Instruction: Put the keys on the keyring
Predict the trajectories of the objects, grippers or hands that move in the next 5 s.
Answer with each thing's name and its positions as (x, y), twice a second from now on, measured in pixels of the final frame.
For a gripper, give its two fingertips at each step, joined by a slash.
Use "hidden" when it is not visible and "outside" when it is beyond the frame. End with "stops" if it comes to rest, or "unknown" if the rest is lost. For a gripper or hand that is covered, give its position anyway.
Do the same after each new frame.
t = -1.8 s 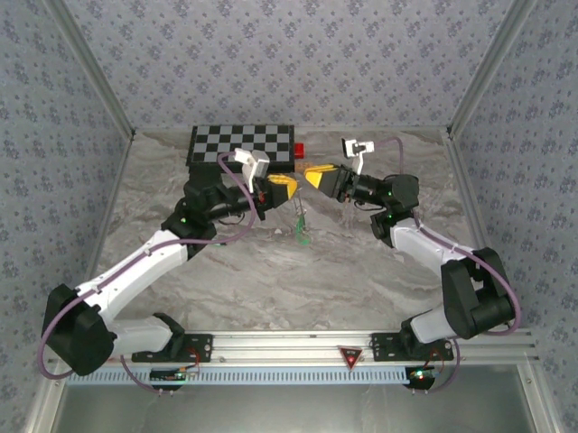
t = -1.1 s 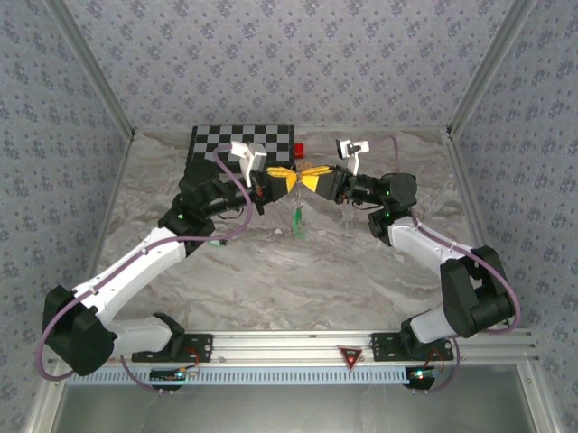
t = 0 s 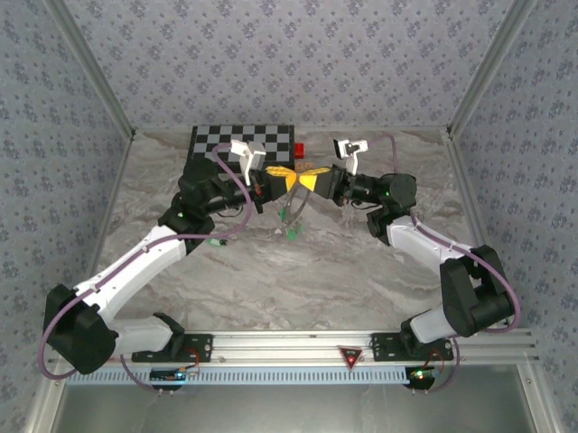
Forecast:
large metal keyring: (295, 199) (296, 200) (300, 201) (299, 202) (296, 202) (297, 203) (299, 204) (301, 205) (301, 207) (297, 215) (294, 227)
key with green tag: (293, 233) (295, 235) (303, 234) (297, 235) (290, 230) (294, 234) (298, 234) (302, 235) (303, 237) (297, 245) (289, 256)
key with green tag: (284, 215) (287, 216) (309, 217) (297, 219) (283, 224) (289, 220) (297, 221) (305, 221) (302, 224) (294, 232) (287, 243)
robot's left gripper: (294, 173)/(294, 174) (294, 175)/(294, 176) (288, 169)/(294, 176) (286, 167)/(292, 173) (292, 175)/(296, 179) (296, 179)/(296, 179) (296, 181)/(296, 181) (297, 182)/(297, 182) (287, 173)/(295, 181) (247, 179)/(266, 184) (206, 210)/(227, 205)
robot's right gripper: (301, 178)/(301, 178) (303, 178)/(303, 178) (304, 180)/(304, 180) (304, 180)/(304, 180) (303, 180)/(303, 180) (304, 180)/(304, 180) (304, 182)/(304, 181) (303, 183)/(303, 183) (303, 185)/(303, 185) (300, 194)/(300, 194) (298, 211)/(298, 211)

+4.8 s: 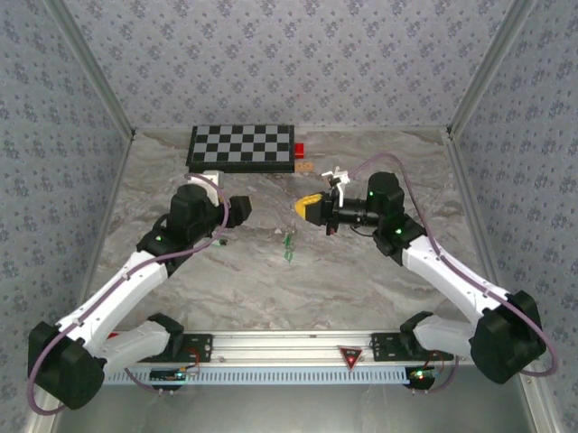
large metal keyring: (292, 226) (296, 229) (301, 232) stops
key with green tag: (288, 254) (291, 258) (294, 261) (297, 263) (300, 264) (300, 265) (300, 265) (298, 265) (294, 264) (297, 264) (298, 265)
key with green tag: (286, 241) (289, 246) (292, 251) stops
robot's left gripper: (223, 198)/(245, 198) (200, 227)/(219, 221) (208, 234)/(224, 231) (215, 238)/(225, 236) (214, 245)/(223, 244) (204, 247)/(215, 245) (214, 245)/(223, 243) (207, 246)/(215, 245) (208, 242)/(216, 240) (210, 245)/(217, 243) (213, 247)/(217, 246)
robot's right gripper: (297, 206)/(297, 206) (302, 217)/(302, 217) (305, 221)/(305, 221) stops

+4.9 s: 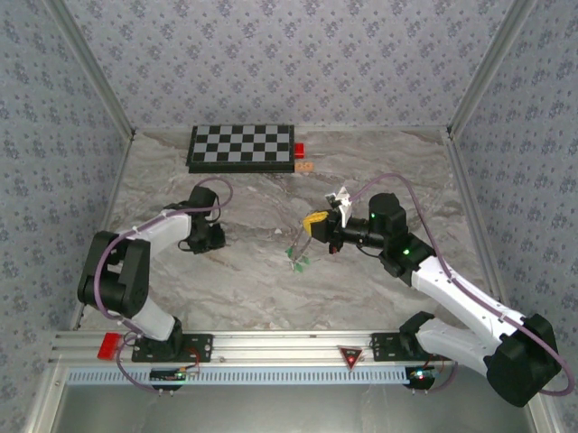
key with green tag: hidden hidden (245, 235) hidden hidden hidden (248, 266) stops
robot's left gripper: (213, 247)/(217, 246) (215, 245)/(215, 245) (236, 233)/(236, 233) (243, 252)/(243, 252) (237, 265)/(245, 266) (231, 260)/(240, 260) (230, 271)/(238, 270) (233, 270)/(239, 269) (234, 270)/(240, 269) (239, 269)/(244, 268) (241, 268)/(244, 267)

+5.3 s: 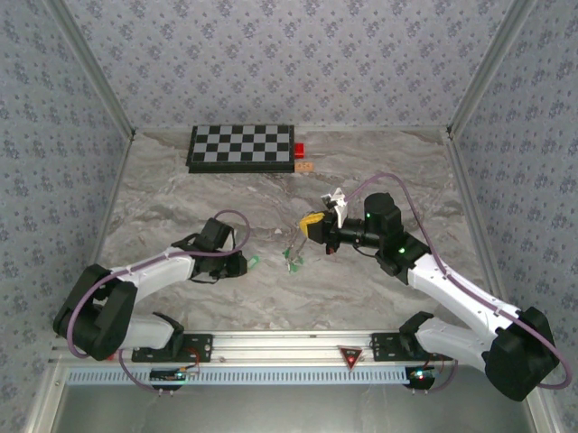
large metal keyring: (299, 235) (299, 235) (299, 235) (299, 235) (299, 235) (299, 235) (301, 234) (304, 229) (304, 223) stops
key with green tag: (294, 265) (294, 266) (294, 266) (294, 266) (294, 266) (294, 266) (296, 264) (297, 257) (299, 252) stops
key with green tag: (286, 253) (286, 253) (286, 253) (286, 253) (286, 253) (286, 253) (288, 251) (291, 245) (292, 236) stops
key with green tag: (251, 263) (252, 263) (253, 262) (253, 261) (254, 261) (253, 260) hidden (257, 216) (275, 215) (288, 214) (293, 213)
robot's left gripper: (241, 269)/(244, 268) (241, 268)/(245, 268) (243, 266)/(247, 265) (244, 267)/(248, 266) (245, 266)/(248, 266) (244, 255)/(244, 255) (240, 227)/(240, 227) (250, 205)/(251, 205) (274, 205)/(275, 206) (286, 202)/(286, 203) (291, 205)/(291, 205)
robot's right gripper: (301, 224)/(301, 224) (301, 224)/(301, 224) (301, 224)/(301, 224) (301, 224)/(301, 224) (301, 224)/(301, 224) (301, 224)/(301, 224) (302, 223)/(302, 223) (306, 214)/(306, 214) (309, 205)/(309, 205) stops

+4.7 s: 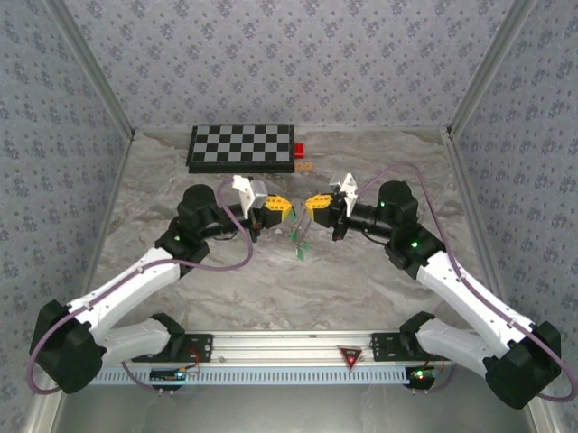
robot's left gripper: (290, 204)/(290, 205) (292, 204)/(292, 205) (292, 205)/(292, 205) (293, 205)/(293, 206) (293, 206)/(293, 206) (294, 207)/(294, 208) (293, 206)/(294, 207) (294, 209)/(295, 209) (296, 210)/(297, 211) (288, 198)/(294, 210) (289, 184)/(295, 193)

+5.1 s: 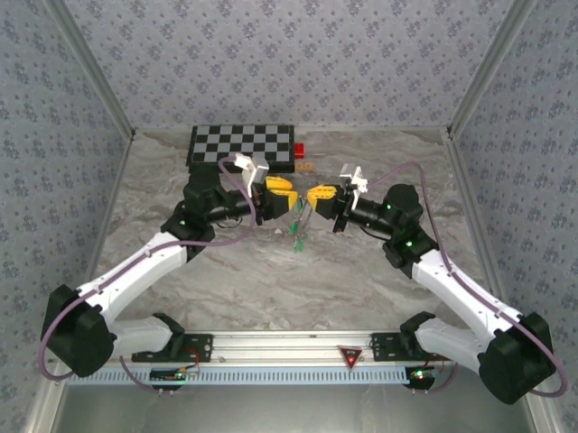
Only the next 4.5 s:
large metal keyring: (303, 215) (304, 215) (302, 216) (301, 217) (294, 221) (281, 225) (277, 231) (273, 237) stops
key with green tag: (299, 245) (302, 243) (300, 246) (298, 248) (290, 251) (280, 256) (276, 263) (264, 268) (277, 263) (273, 266)
key with green tag: (294, 229) (296, 230) (294, 231) (291, 232) (285, 237) (271, 244) (272, 252) (266, 260) (274, 258) (273, 259)
key with green tag: (300, 206) (300, 208) (298, 211) (297, 213) (291, 215) (274, 226) (273, 242) (270, 250) stops
robot's left gripper: (291, 185)/(296, 193) (298, 187)/(302, 195) (302, 192)/(304, 197) (303, 195)/(303, 195) (294, 200)/(295, 200) (276, 209)/(276, 209) (275, 216)/(275, 216) stops
robot's right gripper: (309, 194)/(309, 194) (308, 193)/(308, 193) (307, 194)/(307, 194) (307, 195)/(307, 194) (306, 197)/(312, 189) (306, 202)/(312, 194) (300, 210)/(305, 202) (288, 215)/(292, 208) (281, 224)/(284, 217) (279, 224)/(280, 220)

